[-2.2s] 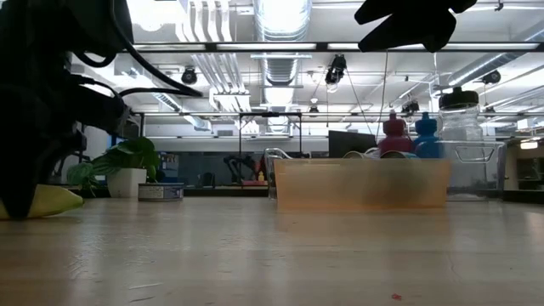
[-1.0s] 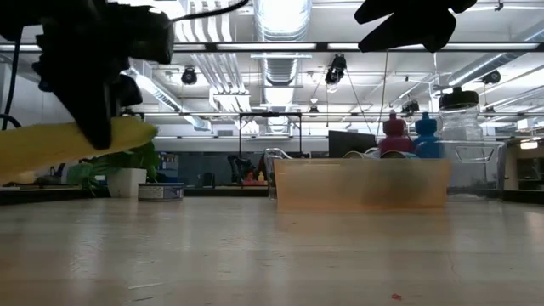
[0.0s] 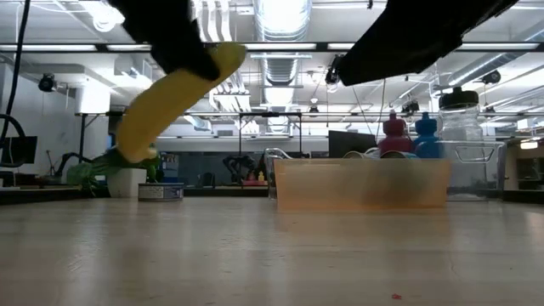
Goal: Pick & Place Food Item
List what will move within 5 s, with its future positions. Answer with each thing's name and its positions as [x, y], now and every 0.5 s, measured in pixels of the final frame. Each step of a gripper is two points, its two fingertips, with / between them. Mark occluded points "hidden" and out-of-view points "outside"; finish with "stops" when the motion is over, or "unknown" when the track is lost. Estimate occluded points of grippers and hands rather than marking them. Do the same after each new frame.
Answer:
yellow banana: [174, 99] [224, 70] [244, 53] [254, 36] [259, 24] [259, 23] [258, 22] [258, 22] [259, 23] stops
robot's left gripper: [218, 82]/[216, 78] [265, 39]/[265, 33] [279, 0]/outside outside outside outside outside outside outside outside outside
robot's right gripper: [338, 73]/[343, 82] [287, 82]/[298, 87] [259, 64]/[275, 73] [254, 48]/[271, 59] [241, 24]/[258, 40] [242, 23]/[249, 32] [241, 22]/[245, 27] [241, 21]/[245, 27] [242, 24]/[246, 29] stops

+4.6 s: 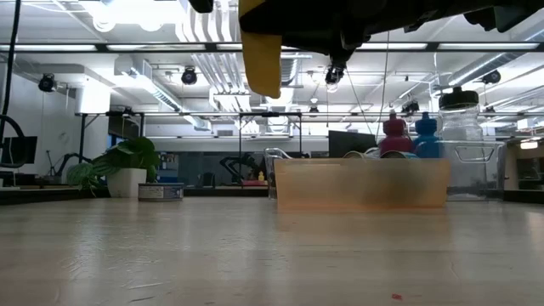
yellow banana: [261, 26] [264, 21] [288, 59] [307, 91] [316, 116] [325, 141] [329, 167] hidden hidden hidden hidden
robot's left gripper: outside outside outside [186, 5]/outside [188, 6]/outside [188, 7]/outside [187, 5]/outside [186, 11]/outside [187, 13]/outside [186, 12]/outside [185, 42]/[159, 20]
robot's right gripper: [243, 27]/[247, 33] [245, 19]/[249, 25] [283, 61]/[287, 63] [302, 114]/[306, 115] [321, 142]/[324, 141] [323, 153]/[328, 152] [320, 154]/[331, 152] [311, 120]/[321, 120] [308, 55]/[311, 56] [307, 30]/[307, 30] [307, 29]/[307, 29]

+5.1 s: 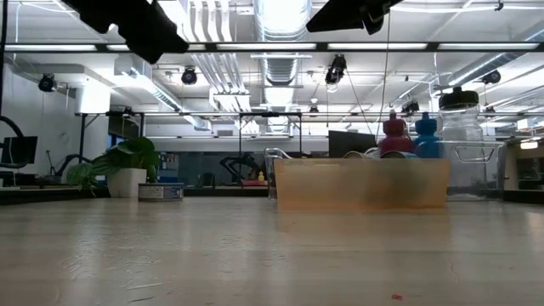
robot's left gripper: [186, 49]/[167, 32] [191, 95]/[188, 87] [176, 137]/[182, 135] [172, 153]/[180, 152] [169, 173]/[178, 173] [168, 173]/[177, 173] [159, 181]/[168, 181] [160, 183]/[169, 182] [162, 183]/[171, 183] [166, 184]/[174, 184] [167, 184]/[174, 184]

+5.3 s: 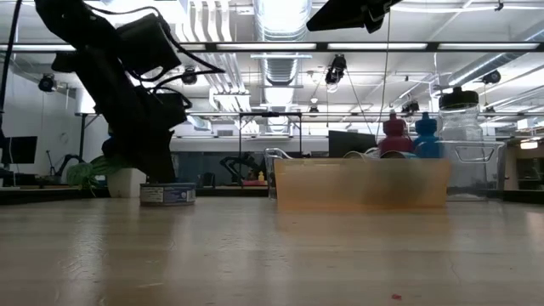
blue tuna can: [167, 194] [168, 195] [170, 195] [180, 195] [196, 198] [211, 201] [218, 204] [210, 205] stops
robot's left gripper: [167, 184]/[173, 183] [169, 179]/[173, 177] [174, 173]/[181, 173] [181, 188]/[188, 189] [185, 196]/[190, 196] [214, 196]/[218, 196] [223, 191]/[224, 191] [203, 102]/[199, 93] [174, 49]/[168, 36] stops
robot's right gripper: [308, 28]/[308, 29] [308, 28]/[308, 29] [308, 28]/[308, 28] [308, 29]/[308, 29] [308, 29]/[308, 29] [307, 27]/[307, 27] [310, 31]/[310, 31] [310, 44]/[310, 44] [285, 87]/[285, 87] [252, 150]/[252, 150] [242, 160]/[242, 160]

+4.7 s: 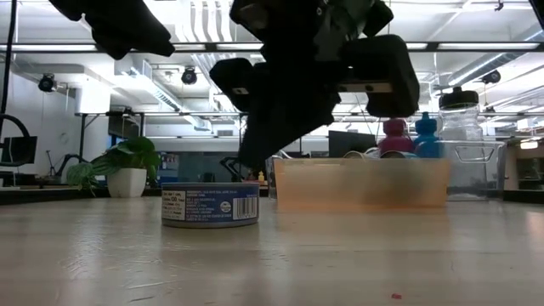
blue tuna can: [210, 205] [210, 205] [210, 205] [213, 205] [217, 204] [221, 204] [230, 204] [241, 203] [250, 203] [275, 179] [269, 179]
robot's right gripper: [247, 161]/[247, 161] [242, 174]/[242, 174] [241, 180]/[241, 180] [242, 180]/[242, 180] [244, 181]/[243, 181] [251, 185]/[251, 185] [266, 192]/[266, 192] [277, 194]/[277, 194] [291, 199]/[291, 199] [307, 203]/[307, 203] [310, 207]/[310, 207]

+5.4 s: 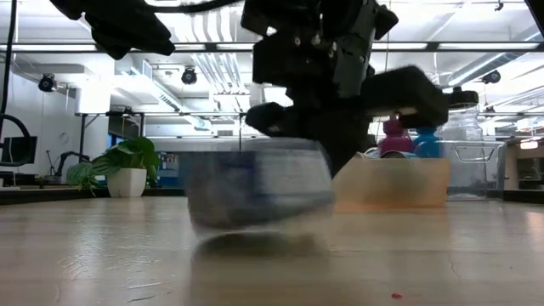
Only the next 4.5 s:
blue tuna can: [258, 186] [237, 206] [248, 210] [255, 217] stops
robot's right gripper: [304, 202]/[304, 202] [298, 140]/[298, 140] [270, 115]/[269, 115] [263, 108]/[263, 108] [263, 108]/[263, 108] [265, 109]/[265, 109] [271, 98]/[271, 98] [270, 173]/[270, 173] [260, 156]/[260, 156] [262, 161]/[262, 161]

